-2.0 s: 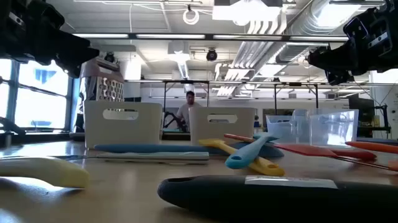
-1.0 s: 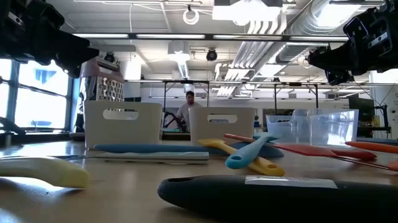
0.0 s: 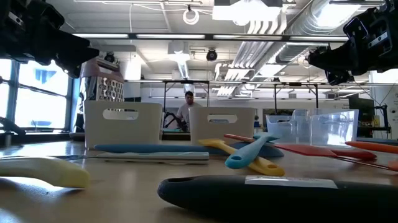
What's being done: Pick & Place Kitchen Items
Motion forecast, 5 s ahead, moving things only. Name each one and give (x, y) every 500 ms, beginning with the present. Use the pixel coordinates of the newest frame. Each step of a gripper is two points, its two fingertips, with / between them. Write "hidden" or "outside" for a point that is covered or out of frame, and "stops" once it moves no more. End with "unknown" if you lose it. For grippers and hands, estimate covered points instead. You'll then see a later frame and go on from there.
robot's left gripper: (101, 47)/(93, 38) (102, 41)/(94, 32) (101, 38)/(93, 26) (108, 49)/(107, 42) (108, 48)/(105, 39) (109, 57)/(109, 48) (115, 39)/(114, 28) (118, 13)/(115, 1) outside (78, 15)/outside outside
robot's right gripper: (309, 62)/(309, 62) (309, 62)/(309, 62) (308, 55)/(308, 55) (309, 52)/(309, 52) (307, 64)/(307, 64) (307, 64)/(306, 65) (308, 63)/(302, 68) (307, 59)/(301, 65) (307, 61)/(301, 66) (306, 66)/(300, 72) (306, 72)/(300, 79)

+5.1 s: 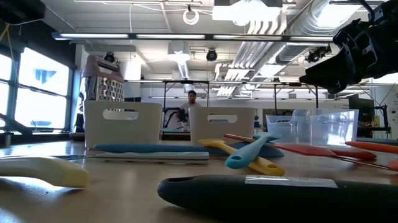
pale yellow-handled utensil: (42, 171) (42, 171) (42, 171) (42, 171) (42, 171) (42, 171) (47, 169) (51, 168) stops
grey-green knife: hidden hidden hidden hidden hidden hidden (26, 186) hidden hidden (119, 42) (158, 64)
robot's left gripper: outside outside outside outside outside outside outside outside outside (126, 40)/(127, 40) (156, 63)/(158, 63)
robot's right gripper: (305, 74)/(300, 81) (305, 82)/(301, 90) (304, 81)/(301, 91) (304, 81)/(301, 91) (303, 82)/(300, 91) (303, 82)/(300, 91) (303, 82)/(300, 91) (304, 88)/(301, 96) (308, 90)/(304, 99) (311, 87)/(305, 98) (311, 88)/(305, 98)

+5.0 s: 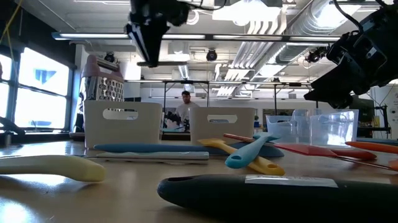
grey-green knife: (158, 64) (196, 79) (219, 88) hidden hidden hidden hidden hidden hidden hidden hidden
white plastic bin: (222, 126) (222, 126) (220, 126) (214, 126) (209, 126) stops
robot's left gripper: (156, 63)/(158, 63) (206, 76)/(209, 74) (220, 94)/(223, 92) (206, 107)/(209, 105) (199, 118)/(210, 115) (207, 104)/(217, 100) (208, 42)/(215, 34) (199, 22)/(206, 15) (171, 10)/(175, 7) outside outside
robot's right gripper: (311, 88)/(305, 98) (309, 86)/(303, 94) (312, 89)/(304, 97) (315, 95)/(307, 102) (316, 96)/(307, 103) (317, 97)/(308, 104) (316, 96)/(307, 103) (322, 62)/(307, 72) (323, 35)/(310, 43) (341, 92)/(321, 92) (366, 119)/(334, 115)

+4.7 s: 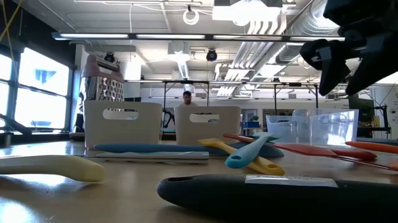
red silicone spatula: (325, 152) (325, 152) (325, 152) (328, 152) (324, 151) (314, 149) (298, 135) (288, 105) (282, 68) (284, 35) (292, 38)
robot's right gripper: (348, 94)/(324, 94) (360, 124)/(328, 119) (367, 158)/(333, 148) (357, 165)/(341, 161) (340, 161)/(335, 160) (326, 157)/(322, 155) (316, 141)/(312, 139) (300, 129)/(297, 127) (276, 94)/(274, 92) (285, 24)/(285, 23) (298, 48)/(299, 48)

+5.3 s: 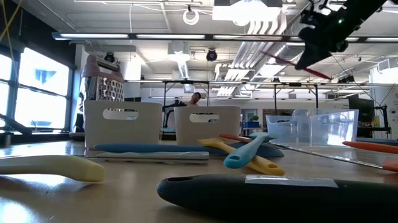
red silicone spatula: (294, 65) (293, 88) (297, 102) (303, 103) (305, 102) (302, 100) (303, 102) (304, 112) (305, 127) (305, 130) (305, 131)
robot's right gripper: (297, 70)/(298, 70) (293, 92)/(294, 92) (302, 106)/(303, 106) (310, 108)/(311, 108) (309, 105)/(310, 105) (300, 101)/(301, 101) (304, 104)/(305, 104) (306, 121)/(307, 121) (306, 131)/(309, 130) (296, 115)/(300, 116) (298, 44)/(294, 55)

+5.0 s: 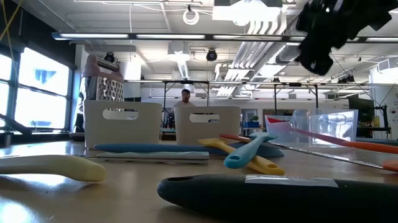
black utensil with white label: (280, 198) (280, 198) (280, 198) (280, 198) (280, 198) (280, 198) (280, 198) (278, 197) (282, 193) (292, 189) hidden
robot's right gripper: (298, 44)/(294, 55) outside outside outside outside outside outside outside outside outside outside

